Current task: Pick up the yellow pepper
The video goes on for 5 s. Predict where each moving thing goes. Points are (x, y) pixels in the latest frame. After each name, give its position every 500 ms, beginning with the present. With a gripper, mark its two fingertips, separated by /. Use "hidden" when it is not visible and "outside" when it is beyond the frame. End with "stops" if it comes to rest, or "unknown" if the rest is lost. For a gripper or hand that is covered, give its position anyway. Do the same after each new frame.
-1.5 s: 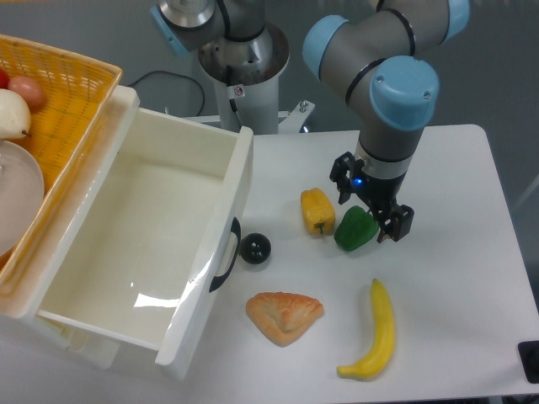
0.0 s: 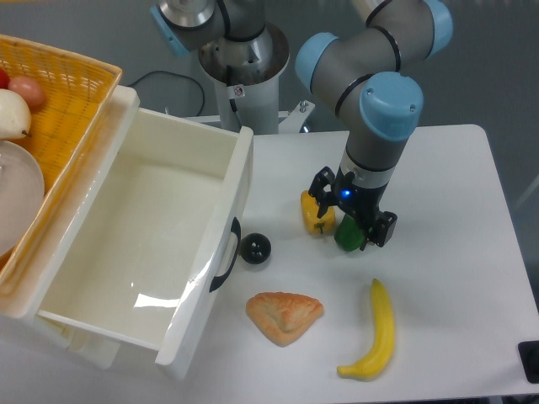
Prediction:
yellow bell pepper: (318, 211) (318, 211) (318, 211) (318, 211) (318, 211) (318, 211) (318, 211) (318, 211) (318, 212) (325, 216) (332, 221)
gripper: (362, 245)/(321, 217) (354, 242)/(316, 214) (358, 225)/(320, 200) (352, 211)/(309, 201) (342, 192)/(299, 191) (335, 197)/(294, 198) (338, 201)/(297, 203) (331, 210)/(291, 211) (325, 213)/(296, 214) (314, 214)/(310, 214) (329, 220)/(324, 219)

